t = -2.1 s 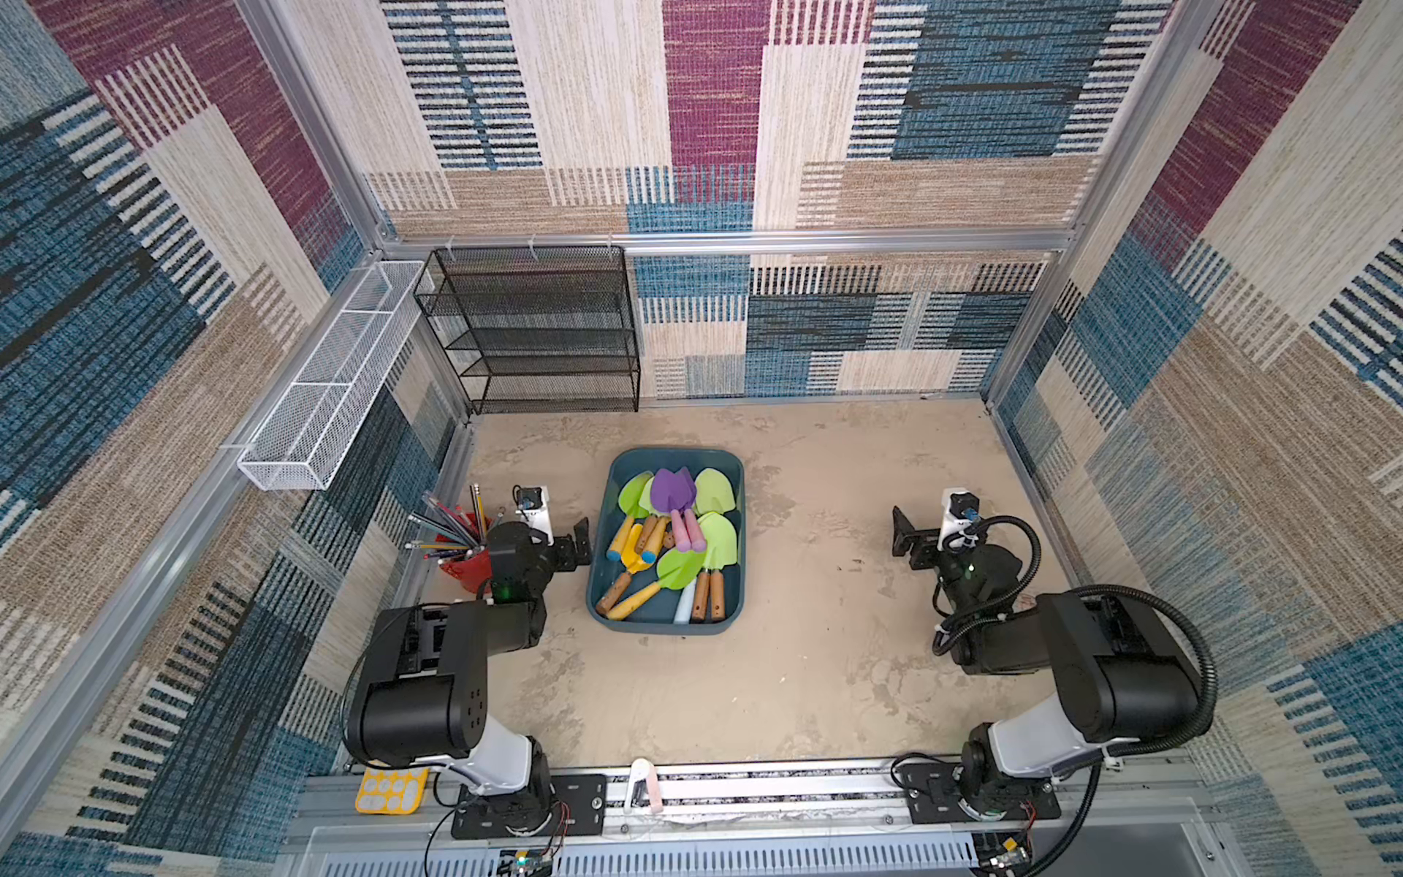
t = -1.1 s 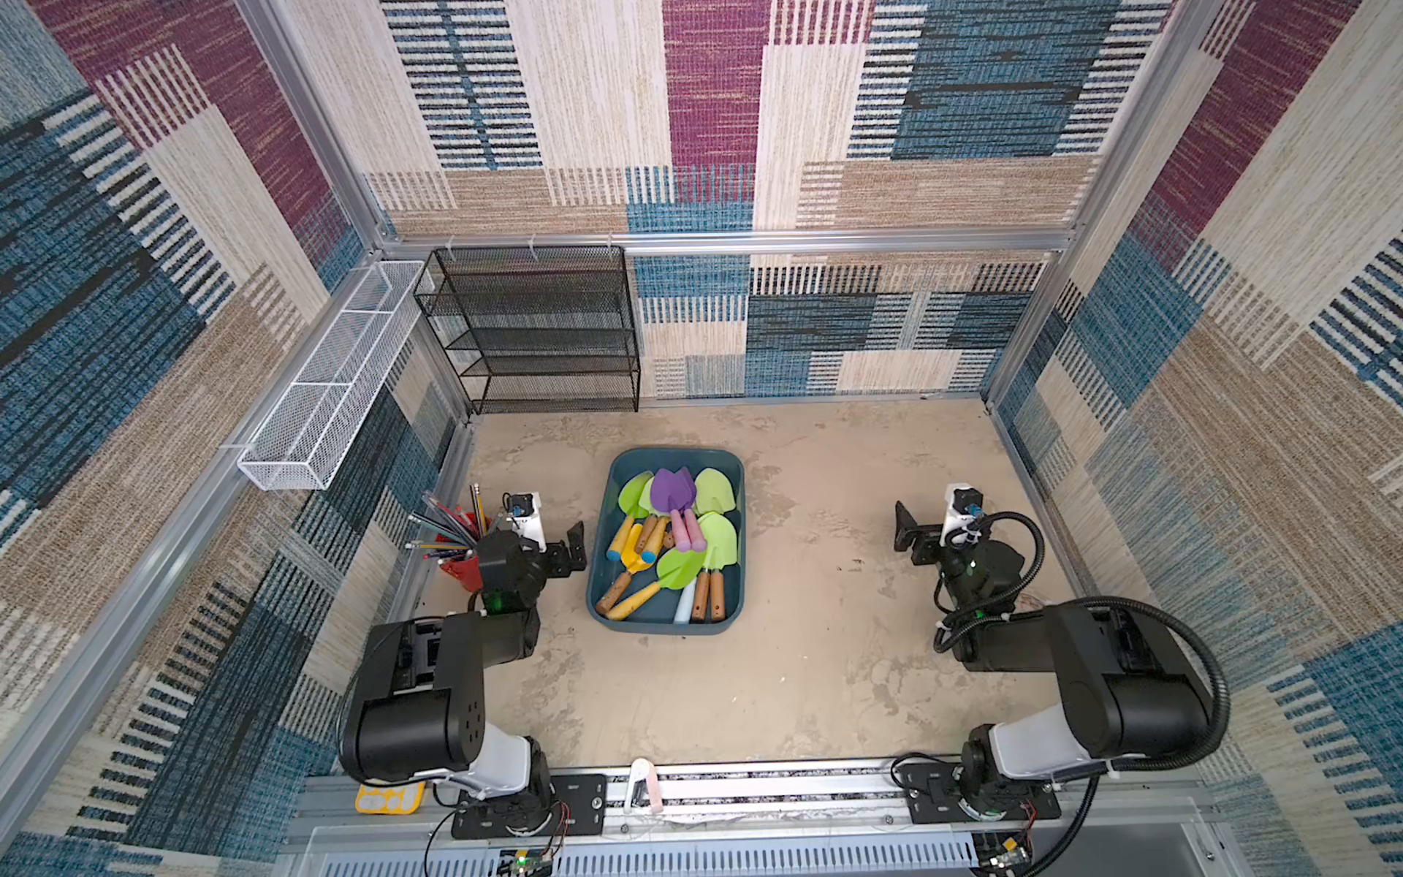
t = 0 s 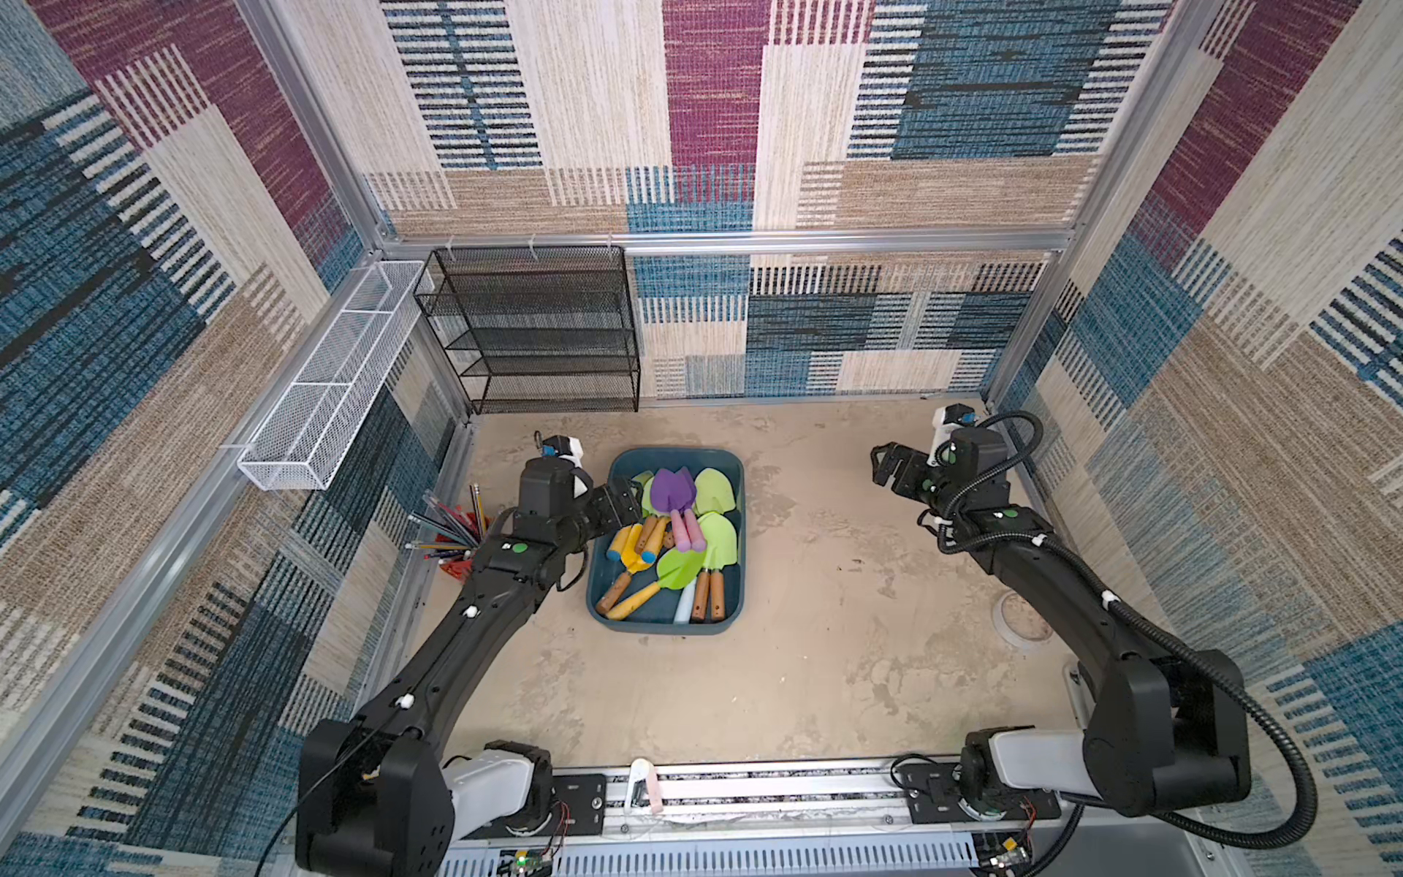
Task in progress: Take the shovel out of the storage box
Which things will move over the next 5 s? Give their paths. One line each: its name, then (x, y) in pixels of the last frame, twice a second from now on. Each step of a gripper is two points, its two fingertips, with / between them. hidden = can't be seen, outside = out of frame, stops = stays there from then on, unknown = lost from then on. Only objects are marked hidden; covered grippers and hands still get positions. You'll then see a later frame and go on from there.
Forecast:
purple pointed shovel with pink handle: (671, 504) (671, 504) (671, 504) hidden hidden hidden (682, 493) (706, 483) (728, 472) (734, 465) (737, 465)
robot's left gripper: (593, 504)/(638, 487) (648, 532)/(674, 525) (669, 541)/(694, 535) (660, 542)/(686, 538) (665, 544)/(683, 542) (665, 544)/(678, 544) (669, 536)/(682, 534) (703, 535)/(712, 528) (727, 507)/(731, 499) stops
robot's right gripper: (876, 451)/(924, 468) (835, 484)/(883, 491) (830, 490)/(878, 495) (830, 490)/(878, 496) (830, 491)/(878, 496) (831, 493)/(878, 498) (819, 493)/(861, 499) (785, 491)/(804, 499) (757, 495)/(768, 506) (737, 479)/(743, 492) (730, 467)/(733, 479)

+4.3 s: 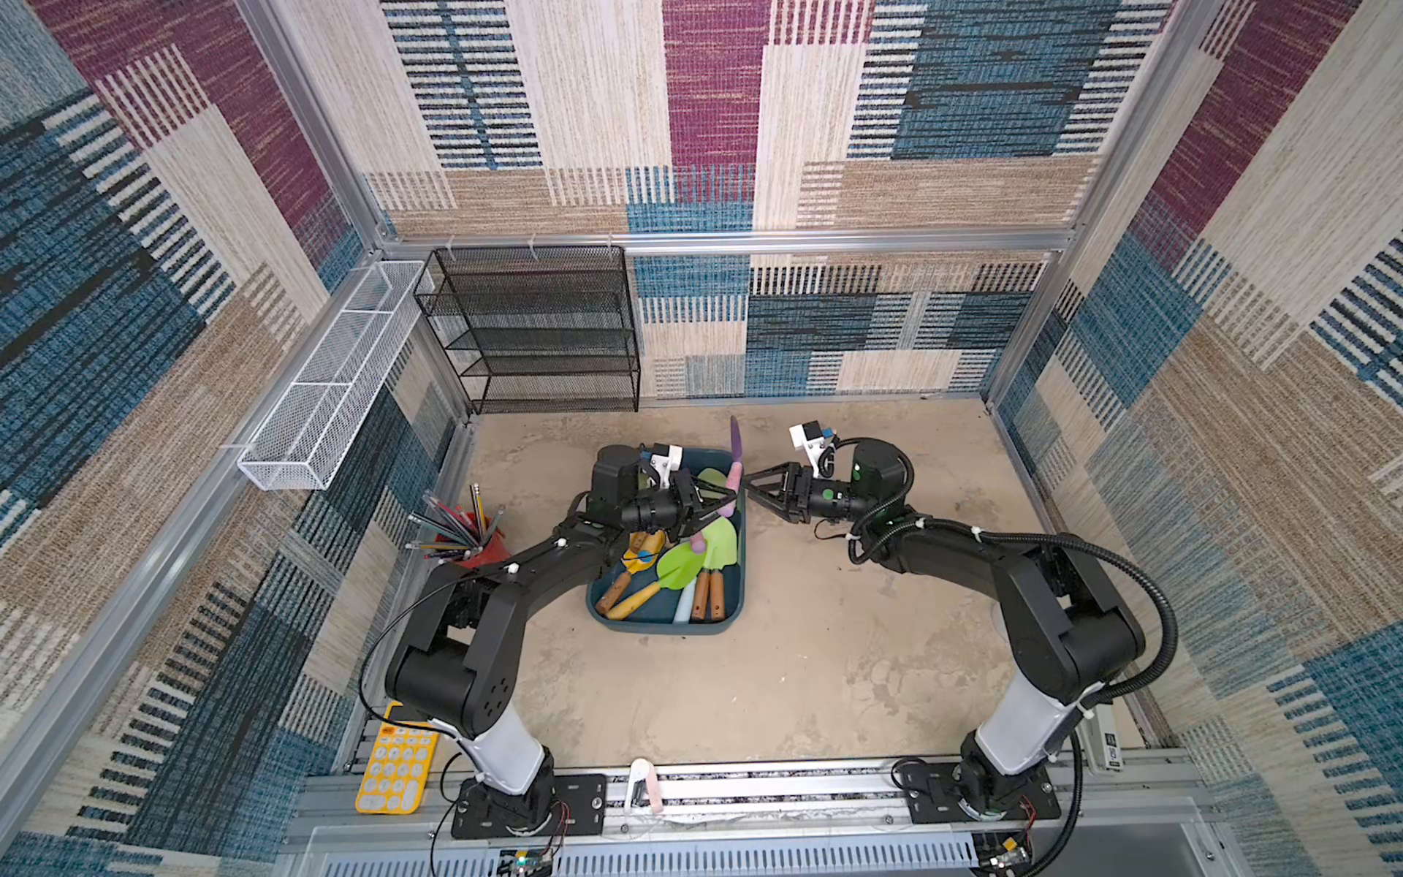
purple pointed shovel with pink handle: (732, 465) (736, 465) (738, 463) (747, 455) (772, 439) (772, 442) (759, 459) stops
robot's left gripper: (731, 505)/(735, 496) (736, 507)/(739, 498) (737, 508)/(740, 500) (726, 507)/(733, 494) (675, 514)/(691, 505) (665, 531)/(681, 524) (662, 543)/(678, 536) (664, 545)/(680, 539) (669, 538)/(684, 532) (681, 535)/(701, 528) (688, 546)/(709, 540)
robot's right gripper: (742, 482)/(749, 494) (733, 468)/(736, 481) (730, 467)/(731, 474) (733, 458)/(735, 463) (763, 432)/(769, 435) (768, 458)/(776, 459) (755, 465)/(764, 466) (747, 471)/(765, 473) (745, 468)/(764, 470) (760, 468)/(789, 471) (768, 486)/(799, 489)

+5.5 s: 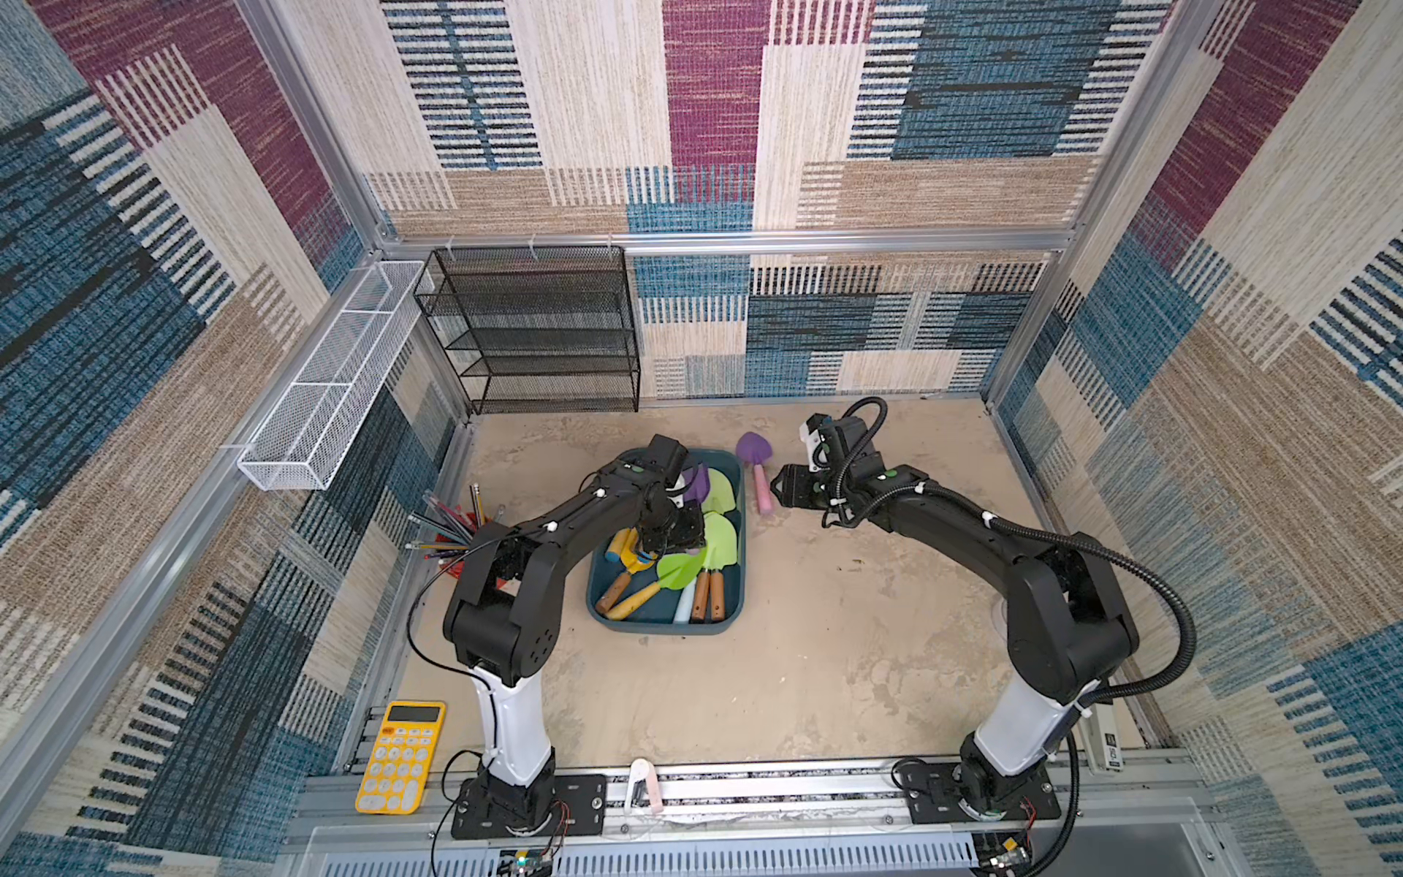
purple square shovel with pink handle: (691, 504) (699, 493) (708, 482) (721, 460) (723, 458) (723, 456) (748, 443) (773, 430) (789, 442) (790, 457) (790, 463)
robot's left gripper: (692, 547)/(701, 544) (688, 541)/(700, 537) (714, 531)/(721, 523) (727, 510)/(731, 501) (729, 511)/(732, 502) (729, 512)/(733, 504) (718, 510)/(729, 496) (670, 527)/(689, 518) (645, 570)/(666, 563) (637, 591)/(658, 585) (635, 598)/(657, 591)
robot's right gripper: (771, 486)/(798, 488) (763, 485)/(791, 488) (733, 487)/(750, 495) (723, 483)/(732, 493) (713, 472)/(718, 481) (718, 470)/(719, 475) (730, 456)/(732, 460) (763, 439)/(770, 441) (789, 458)/(797, 459) (789, 464)/(797, 465) (787, 470)/(805, 471)

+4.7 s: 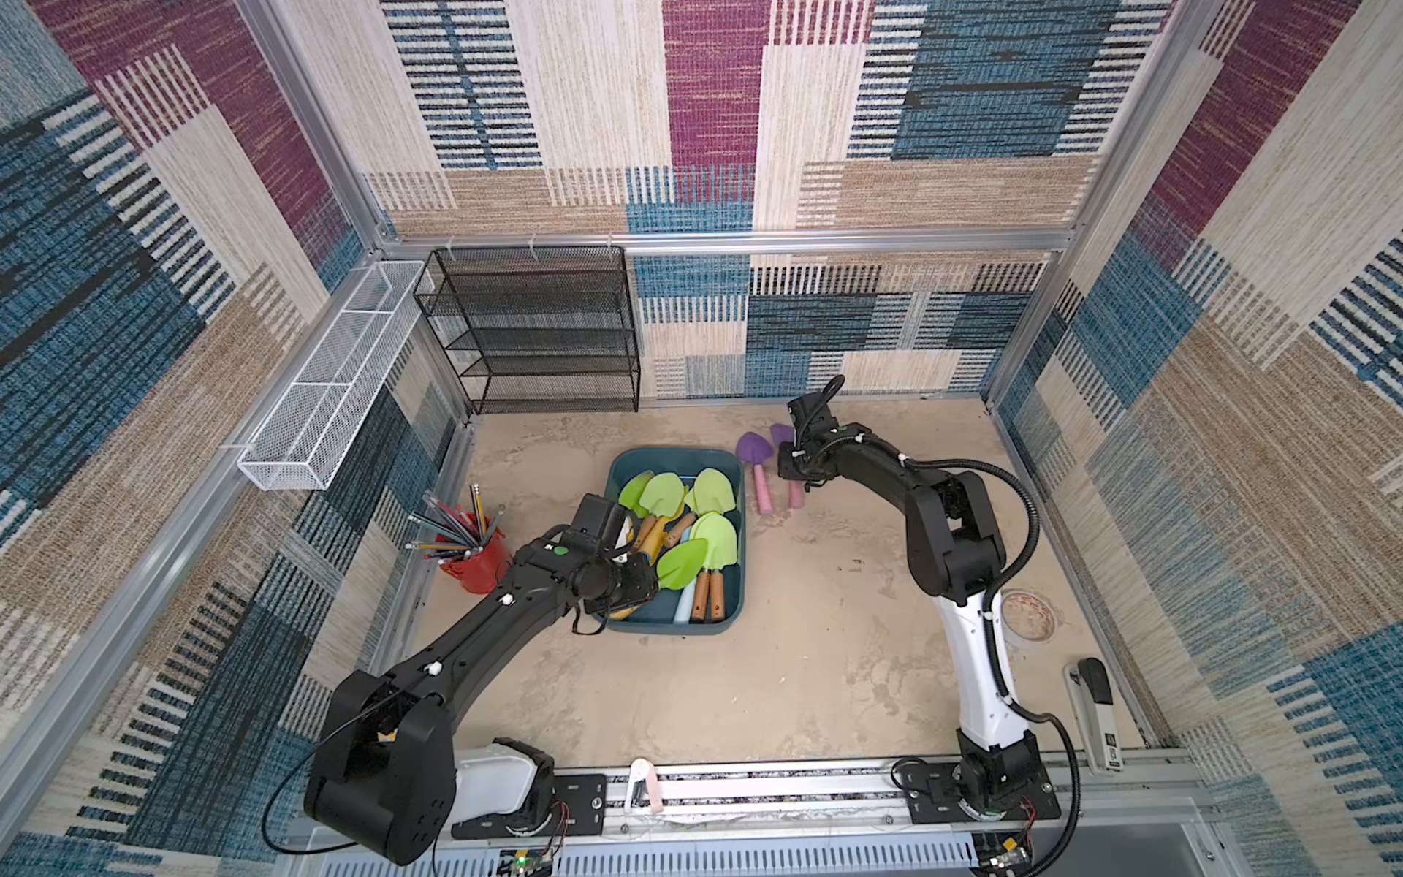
robot's left gripper: (636, 595)/(657, 589) (633, 598)/(655, 592) (631, 593)/(654, 588) (636, 593)/(661, 590) (650, 595)/(669, 595) (648, 600)/(672, 600) (652, 606)/(674, 607) (667, 604)/(668, 604) (669, 585)/(674, 586) (647, 552)/(668, 552) (640, 544)/(660, 543)

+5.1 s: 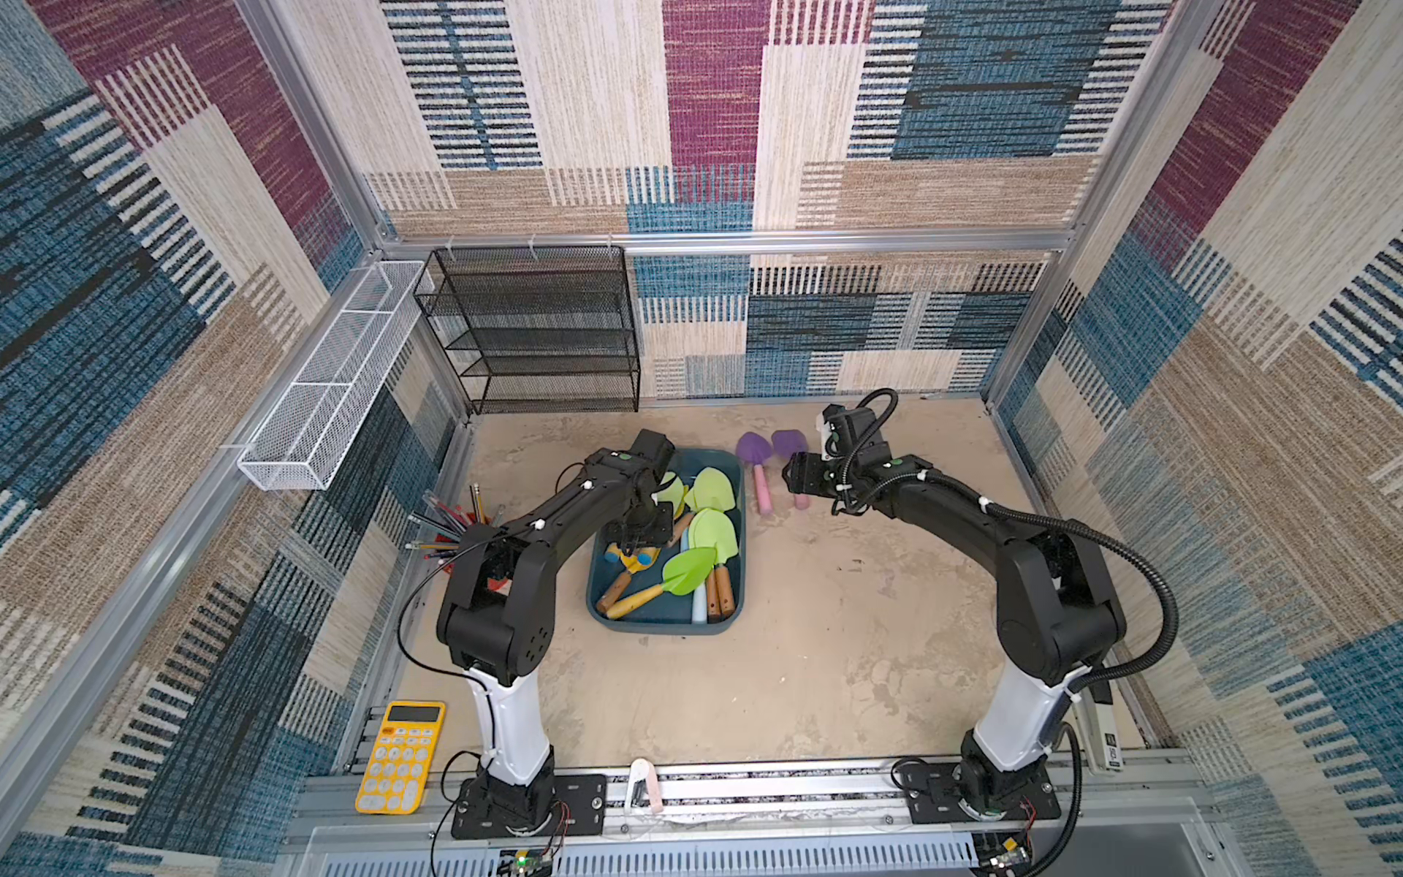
light green shovel with wooden handle: (664, 511) (663, 511) (659, 511) (655, 511) (654, 510) (661, 509) (682, 499) (695, 488) (702, 480) stops
robot's left gripper: (639, 544)/(660, 543) (624, 539)/(644, 537) (632, 546)/(649, 544) (638, 550)/(652, 549) (639, 550)/(651, 549) (647, 536)/(660, 534) (688, 543)/(697, 537) (705, 523)/(710, 515) stops
robot's right gripper: (784, 473)/(819, 478) (781, 477)/(817, 481) (780, 479)/(815, 484) (778, 480)/(813, 484) (778, 479)/(813, 483) (776, 471)/(811, 476) (737, 494)/(759, 503) (712, 504)/(725, 514) (704, 496)/(709, 505) (701, 493)/(703, 502) (700, 488)/(701, 495)

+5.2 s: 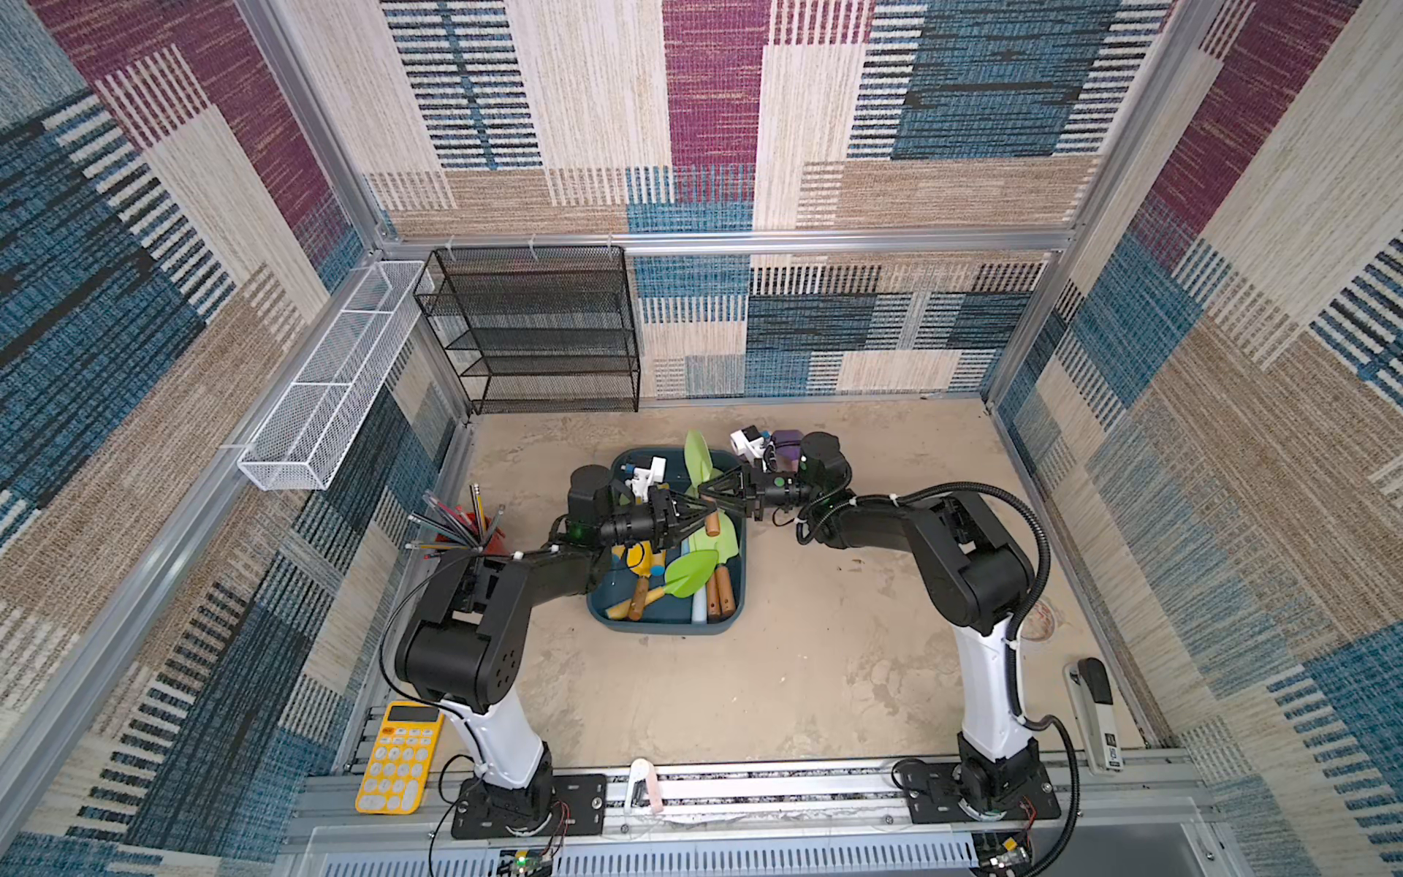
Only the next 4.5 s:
light green shovel with wooden handle: (704, 476) (743, 455) (781, 434) (801, 437) (817, 446) (824, 456) stops
robot's left gripper: (713, 516)/(715, 508) (694, 505)/(701, 497) (648, 555)/(662, 548) (635, 554)/(652, 547) (635, 554)/(652, 547) (635, 557)/(653, 549) (638, 552)/(656, 545) (644, 555)/(664, 551) stops
robot's right gripper: (701, 489)/(701, 494) (724, 466)/(725, 471) (771, 443)/(778, 446) (812, 450)/(822, 452) (819, 458)/(830, 459) (816, 461)/(835, 462) (817, 437)/(847, 439) (806, 458)/(840, 463) (801, 472)/(834, 477) (800, 470)/(831, 474)

